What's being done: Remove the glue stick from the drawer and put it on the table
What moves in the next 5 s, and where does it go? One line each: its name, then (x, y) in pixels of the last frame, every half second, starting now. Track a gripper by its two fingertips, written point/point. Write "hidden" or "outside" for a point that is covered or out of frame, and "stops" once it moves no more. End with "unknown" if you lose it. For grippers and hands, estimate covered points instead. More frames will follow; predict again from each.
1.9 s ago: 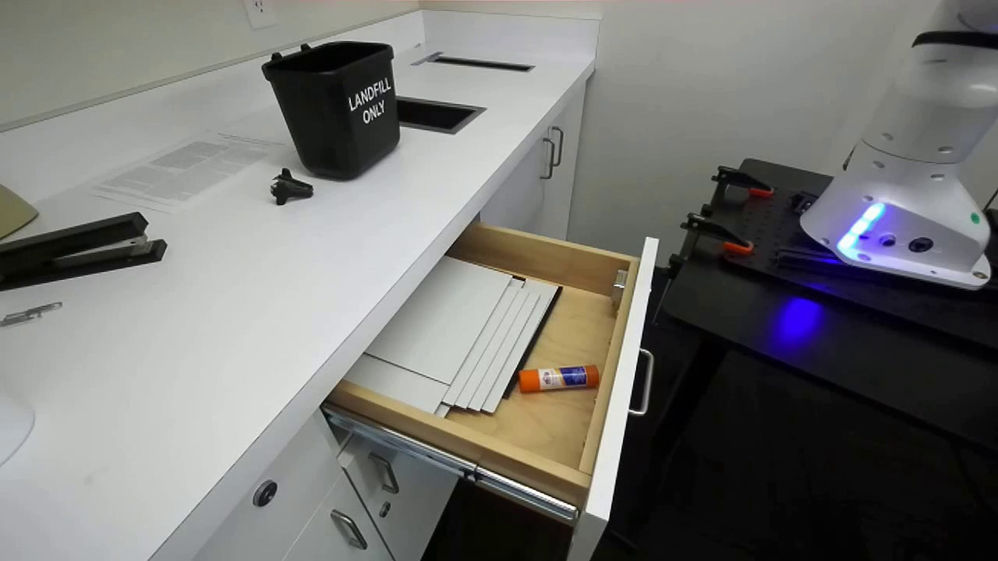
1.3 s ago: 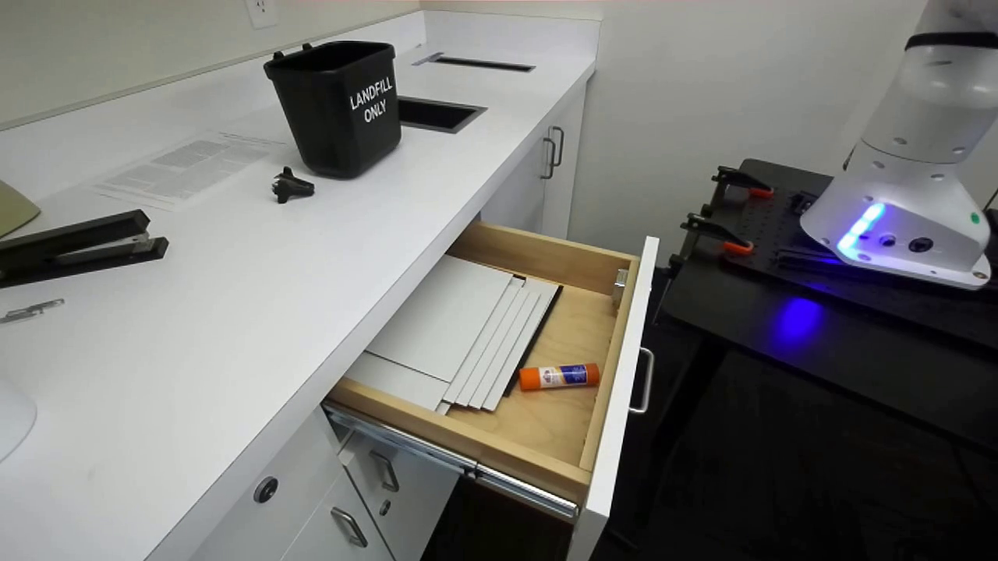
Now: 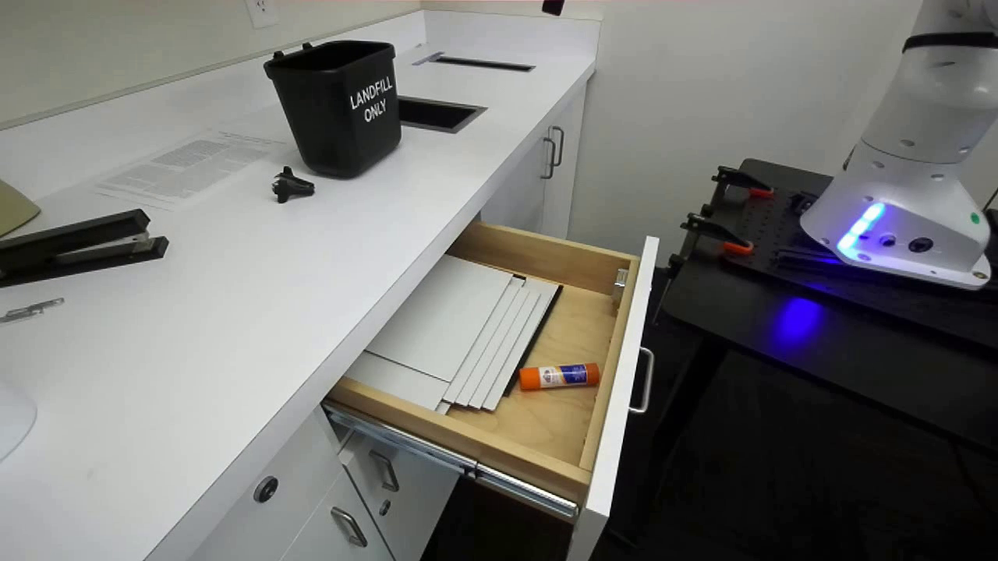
gripper: outside/(546, 14) (486, 85)/(479, 107) (503, 135)/(496, 160) (505, 146)/(498, 172) (507, 207)/(499, 235) (538, 275)/(525, 307) (555, 292)/(540, 327) (555, 290)/(540, 326) (558, 300)/(544, 340) (555, 319)/(541, 364) (551, 326)/(538, 372)

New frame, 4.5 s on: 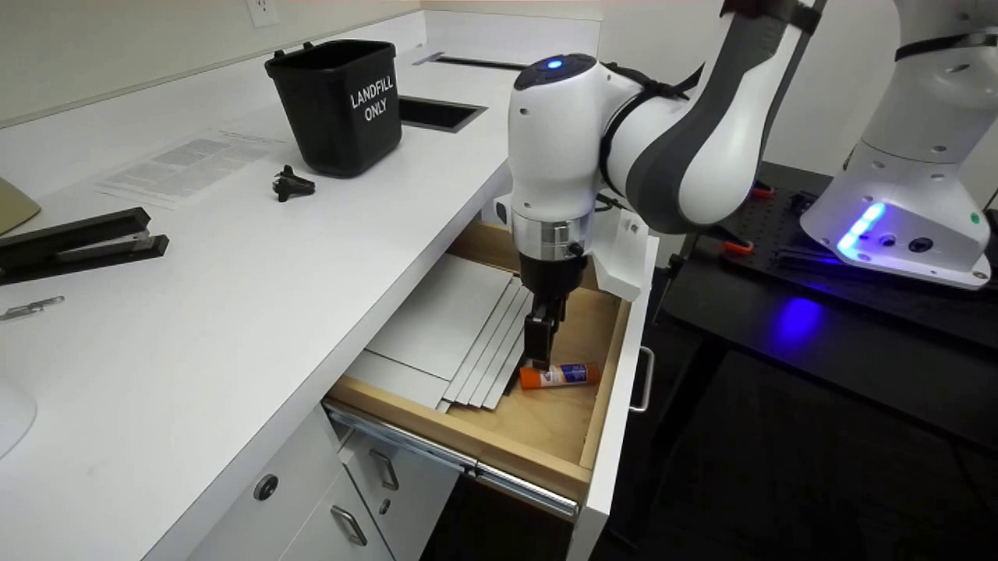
orange and white glue stick: (558, 376) (558, 376) (558, 378) (558, 380) (562, 369) (564, 364) (567, 345) (565, 315) (563, 285) (516, 199) (453, 139)
gripper: (555, 320)/(541, 364) (551, 326)/(538, 372) (552, 333)/(541, 381) (558, 341)/(545, 393) (552, 350)/(544, 378) (549, 355)/(544, 371) (556, 329)/(550, 346) (562, 265)/(555, 283) (564, 270)/(557, 287) (510, 185)/(495, 196) (449, 116)/(432, 121)

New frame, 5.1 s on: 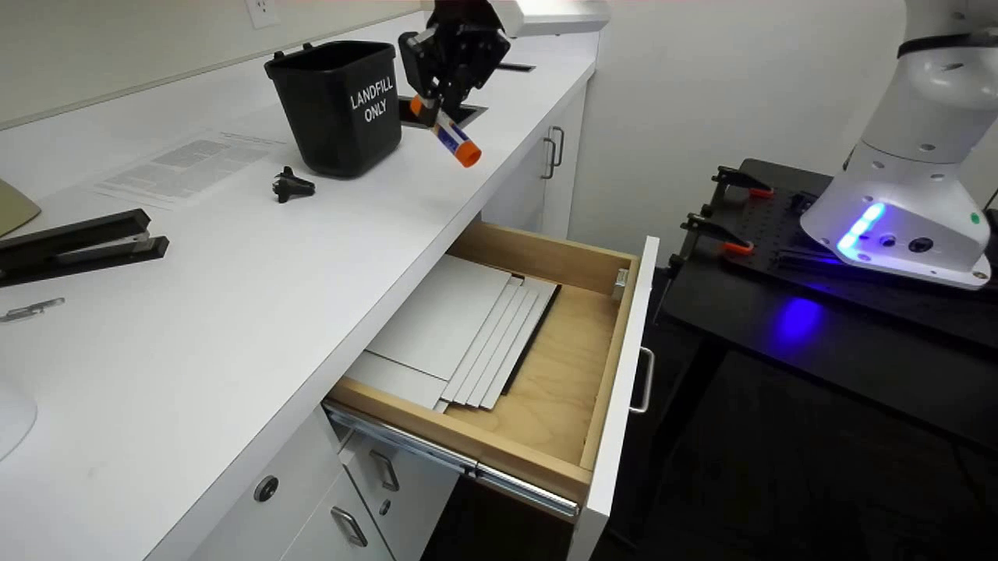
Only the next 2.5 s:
orange and white glue stick: (444, 132) (431, 143) (401, 148) (373, 170) (356, 214) (340, 226)
gripper: (441, 117)/(424, 121) (426, 130)/(409, 134) (397, 136)/(380, 139) (370, 160)/(353, 165) (355, 207)/(338, 214) (341, 207)/(310, 219)

